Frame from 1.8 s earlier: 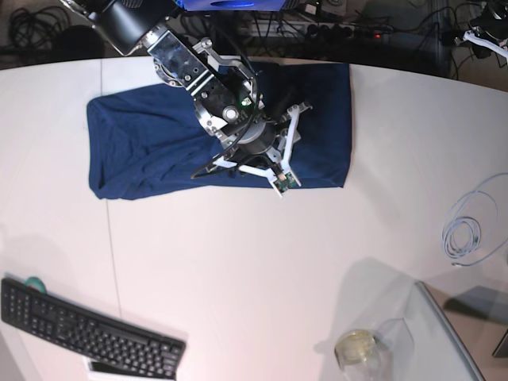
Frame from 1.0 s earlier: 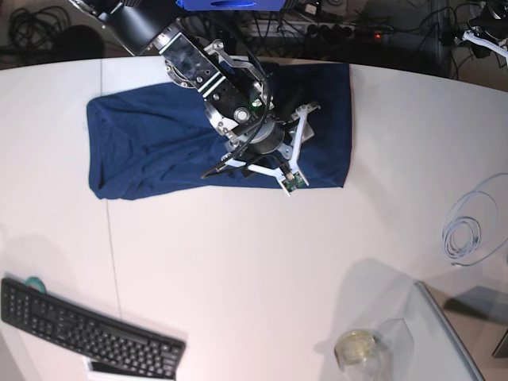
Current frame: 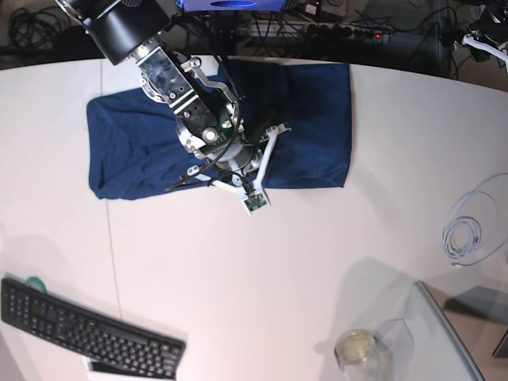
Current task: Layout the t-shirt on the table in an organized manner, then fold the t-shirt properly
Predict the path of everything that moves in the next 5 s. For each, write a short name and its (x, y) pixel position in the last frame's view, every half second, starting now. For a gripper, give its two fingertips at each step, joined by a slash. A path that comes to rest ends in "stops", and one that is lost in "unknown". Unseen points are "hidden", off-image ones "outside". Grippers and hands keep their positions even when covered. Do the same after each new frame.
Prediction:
robot's right gripper: (250, 177)/(250, 177) (222, 182)/(221, 183) (239, 183)/(216, 190) (251, 88)/(231, 98) (246, 88)/(244, 89) (248, 87)/(239, 92) (259, 84)/(234, 96) (249, 101)/(249, 101) (240, 117)/(239, 118) (217, 126)/(216, 126) (243, 141)/(215, 151)

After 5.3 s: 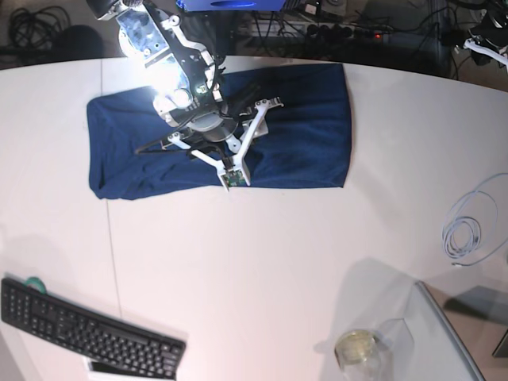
navy blue t-shirt: (225, 132) (225, 132) (225, 132) (225, 132) (225, 132) (225, 132) (225, 132) (224, 133) (224, 135) (230, 135) (245, 135)
robot's left gripper: (477, 61)/(477, 61) (477, 60)/(477, 60) (477, 61)/(477, 61) (477, 61)/(477, 61) (460, 66)/(460, 66) (432, 87)/(432, 87) (383, 114)/(383, 114) (337, 122)/(337, 122) (329, 127)/(329, 127) (327, 131)/(326, 131) (322, 132)/(322, 132)
robot's right gripper: (253, 144)/(226, 152) (250, 149)/(242, 151) (217, 146)/(213, 147) (219, 140)/(208, 142) (130, 183)/(83, 180) (107, 148)/(73, 144) (105, 155)/(74, 148) (166, 144)/(138, 143) (158, 145)/(143, 145) (149, 153)/(146, 154) (203, 148)/(201, 149)

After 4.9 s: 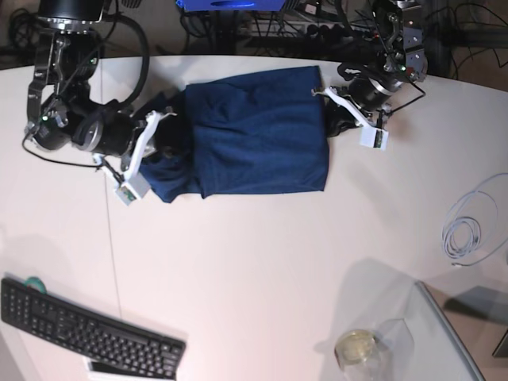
navy blue t-shirt: (241, 135) (258, 133) (274, 132) (274, 131) (275, 131) (275, 131) (275, 131) (276, 131) (277, 131) stops
robot's left gripper: (323, 132)/(323, 132) (322, 130)/(322, 130) (324, 130)/(324, 130) (342, 121)/(342, 121) (423, 100)/(423, 100) (443, 95)/(443, 95) (451, 92)/(451, 92) (451, 92)/(451, 92) (451, 91)/(451, 91) (462, 82)/(462, 82) (461, 84)/(461, 84)
robot's right gripper: (181, 155)/(178, 156) (260, 152)/(257, 153) (281, 144)/(278, 144) (305, 142)/(280, 148) (333, 125)/(295, 144) (362, 122)/(323, 144) (276, 173)/(257, 178) (257, 157)/(255, 157) (335, 174)/(333, 175) (279, 140)/(277, 141) (317, 104)/(315, 106)

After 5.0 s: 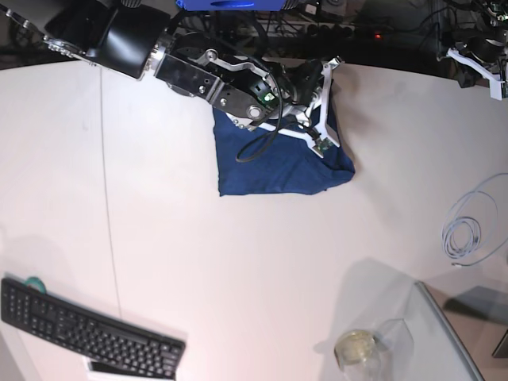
navy blue t-shirt: (280, 131) (282, 131) (282, 131) (282, 131) (282, 131) (279, 131) (265, 133) (247, 141) (223, 144) stops
robot's left gripper: (461, 84)/(461, 84) (457, 90)/(457, 90) (387, 94)/(387, 94) (379, 116)/(346, 114) (341, 133)/(310, 132) (304, 123)/(299, 123) (294, 139)/(290, 135) (280, 162)/(278, 155) (232, 167)/(232, 161) (227, 170)/(228, 164) (219, 208)/(227, 162)
robot's right gripper: (317, 104)/(315, 106) (332, 86)/(331, 88) (239, 173)/(236, 173) (207, 172)/(168, 170) (185, 170)/(147, 168) (144, 179)/(108, 171) (115, 180)/(82, 170) (118, 167)/(86, 156) (112, 162)/(83, 147) (112, 162)/(82, 148) (112, 158)/(82, 144)

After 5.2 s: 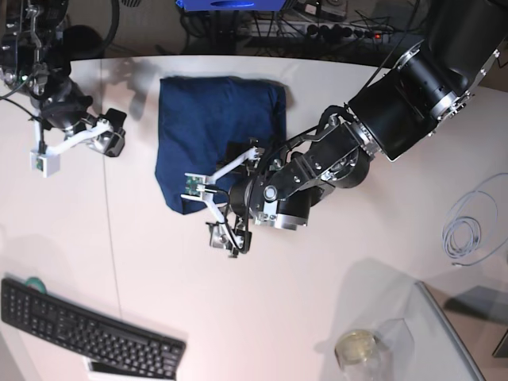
navy blue t-shirt: (221, 142) (221, 142) (221, 142) (221, 142) (221, 142) (221, 142) (221, 141) (222, 139) (233, 129) (240, 122) (240, 122)
robot's left gripper: (215, 219)/(224, 173) (257, 217)/(254, 204) (288, 127)/(288, 127) (293, 111)/(279, 93) (282, 114)/(272, 102) (289, 97)/(289, 97) (389, 114)/(389, 114) (467, 69)/(467, 69) (459, 70)/(459, 70) (373, 84)/(373, 84) (379, 93)/(379, 93)
robot's right gripper: (112, 158)/(82, 144) (112, 157)/(82, 142) (112, 151)/(82, 137) (113, 144)/(83, 130) (113, 145)/(83, 131) (113, 146)/(83, 132) (177, 133)/(161, 134) (240, 117)/(240, 118) (258, 112)/(258, 112) (210, 99)/(210, 99) (214, 109)/(213, 109)

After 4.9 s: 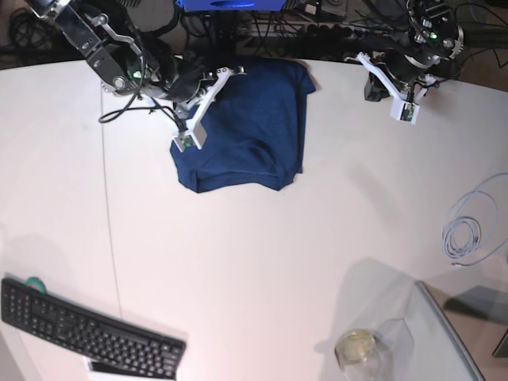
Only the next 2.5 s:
robot's left gripper: (367, 97)/(367, 97) (395, 41)/(395, 41) outside outside outside outside
robot's right gripper: (218, 104)/(217, 104) (113, 78)/(112, 78) outside outside outside outside

